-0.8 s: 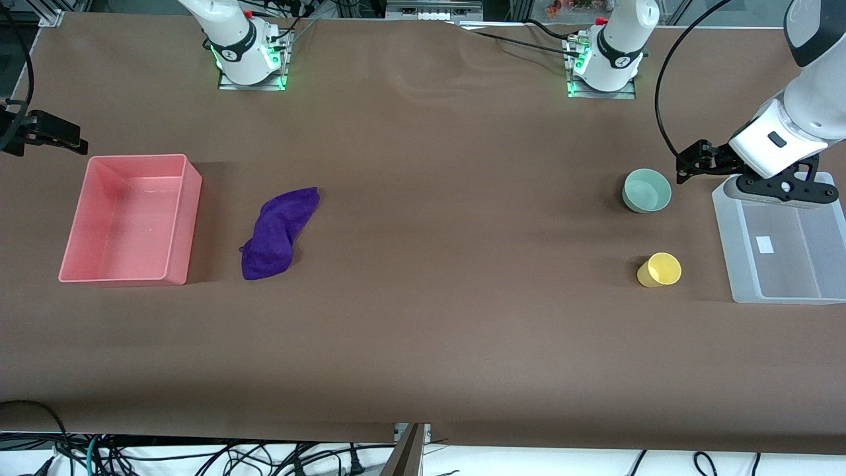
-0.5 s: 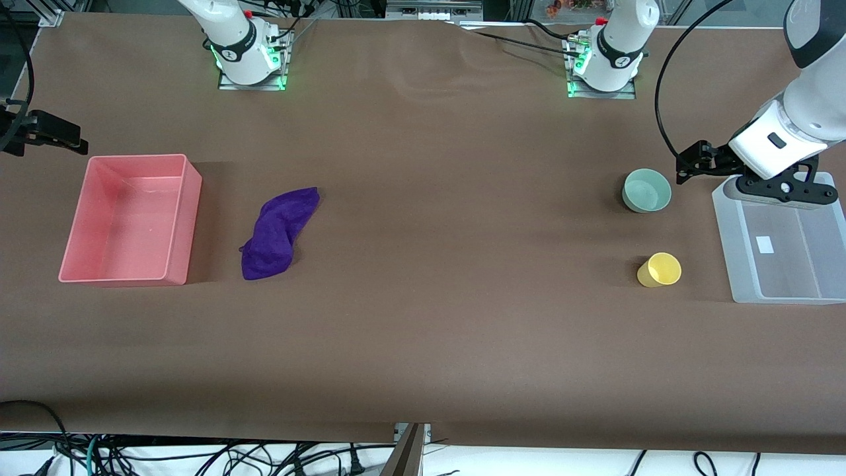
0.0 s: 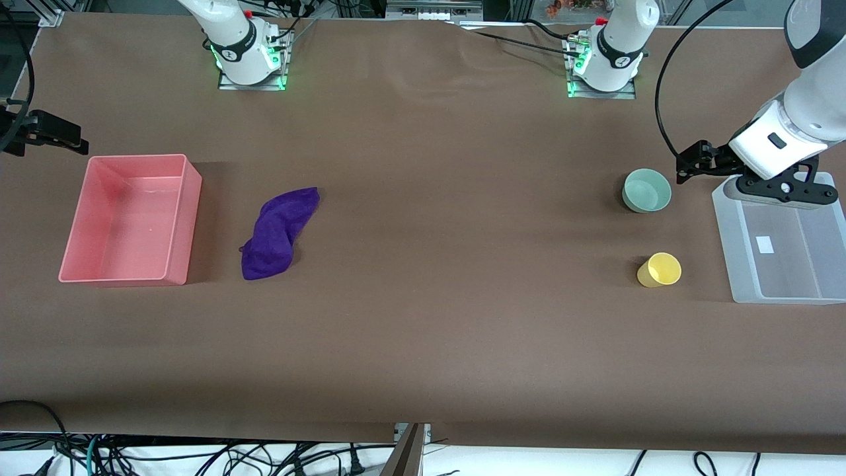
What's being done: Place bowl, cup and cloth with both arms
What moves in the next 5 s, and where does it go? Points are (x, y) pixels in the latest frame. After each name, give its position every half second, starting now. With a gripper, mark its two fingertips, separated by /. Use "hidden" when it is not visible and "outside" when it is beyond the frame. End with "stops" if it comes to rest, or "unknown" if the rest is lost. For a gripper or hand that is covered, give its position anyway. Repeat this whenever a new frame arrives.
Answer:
green bowl: (646, 190) (646, 190) (646, 190) (646, 190) (646, 190) (649, 193) (659, 200) (730, 200) (791, 206) (781, 224) (775, 231)
robot's left gripper: (680, 179)/(731, 186) (680, 171)/(730, 179) (696, 166)/(744, 177) (683, 183)/(721, 200) (658, 195)/(688, 216) (657, 206)/(669, 219) (667, 217)/(668, 218) (740, 215)/(741, 216) (809, 225)/(810, 225) (785, 245)/(788, 247) (807, 232)/(833, 251)
robot's right gripper: (26, 150)/(84, 149) (26, 150)/(85, 149) (38, 154)/(95, 151) (92, 180)/(144, 175) (176, 214)/(221, 212) (243, 228)/(281, 231) (275, 234)/(309, 239) (279, 236)/(312, 241) (267, 237)/(302, 242) (254, 230)/(290, 235) (259, 230)/(287, 234)

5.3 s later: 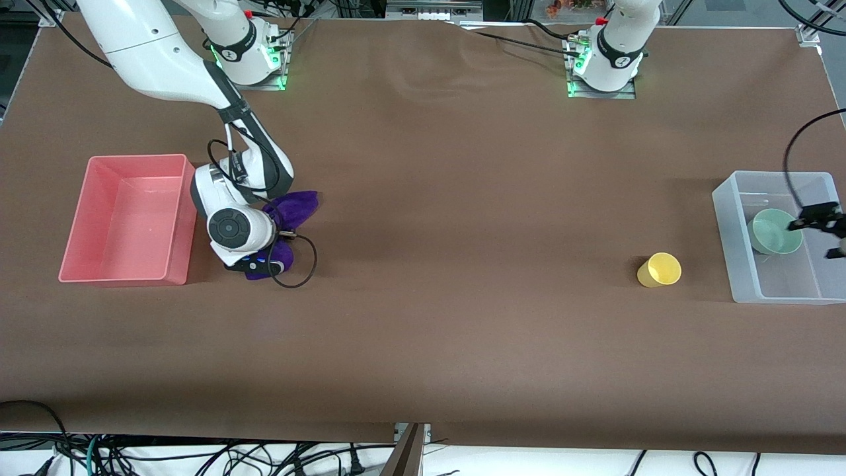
yellow cup: (660, 270) (660, 270) (660, 270) (656, 268) (697, 256) (806, 226) (792, 231) stops
purple cloth: (278, 234) (261, 236) (147, 210) (116, 201) (152, 219) stops
robot's left gripper: (791, 227)/(826, 252) (687, 256)/(706, 263) (671, 270)/(688, 275) (669, 271)/(671, 271) (716, 260)/(718, 260) (826, 234)/(828, 234) (813, 241)/(818, 244) (810, 229)/(841, 248) (767, 218)/(810, 241) (701, 208)/(749, 224) (703, 188)/(753, 193)
robot's right gripper: (267, 232)/(278, 233) (253, 231)/(256, 231) (124, 200)/(128, 199) (97, 193)/(101, 192) (89, 208)/(116, 202) (19, 205)/(72, 191) outside/(27, 181) (42, 160)/(99, 154) (49, 150)/(105, 148) stops

